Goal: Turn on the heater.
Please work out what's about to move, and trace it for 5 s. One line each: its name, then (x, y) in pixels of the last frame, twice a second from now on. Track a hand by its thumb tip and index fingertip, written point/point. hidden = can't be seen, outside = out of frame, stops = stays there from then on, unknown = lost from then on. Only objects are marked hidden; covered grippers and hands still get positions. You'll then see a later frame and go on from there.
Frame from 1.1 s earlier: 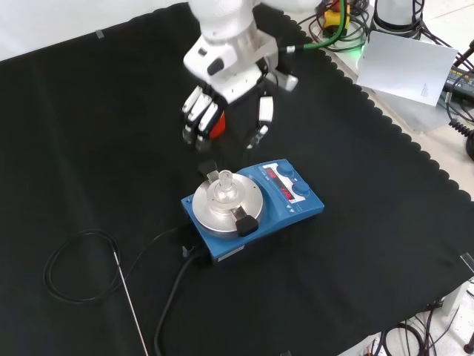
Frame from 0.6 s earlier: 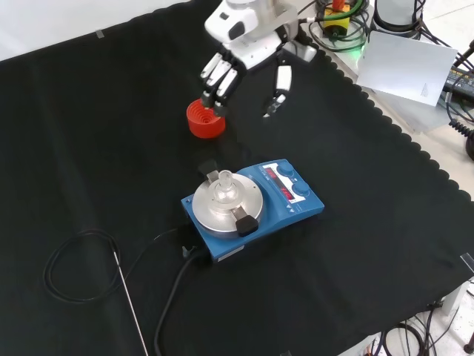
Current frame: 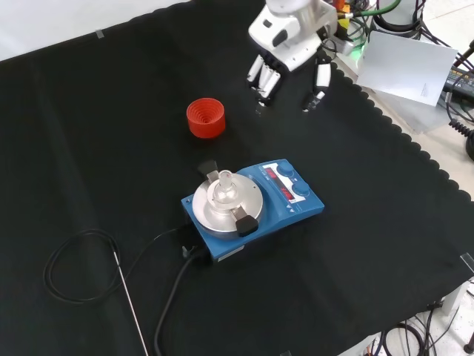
white and black robot hand: (304, 115)/(259, 111) (313, 119)/(273, 127) (323, 124)/(287, 143) (332, 133)/(297, 159) (340, 145)/(306, 175) (340, 148)/(307, 180) (335, 148)/(303, 179) (333, 149)/(300, 183) (331, 152)/(300, 185) stops

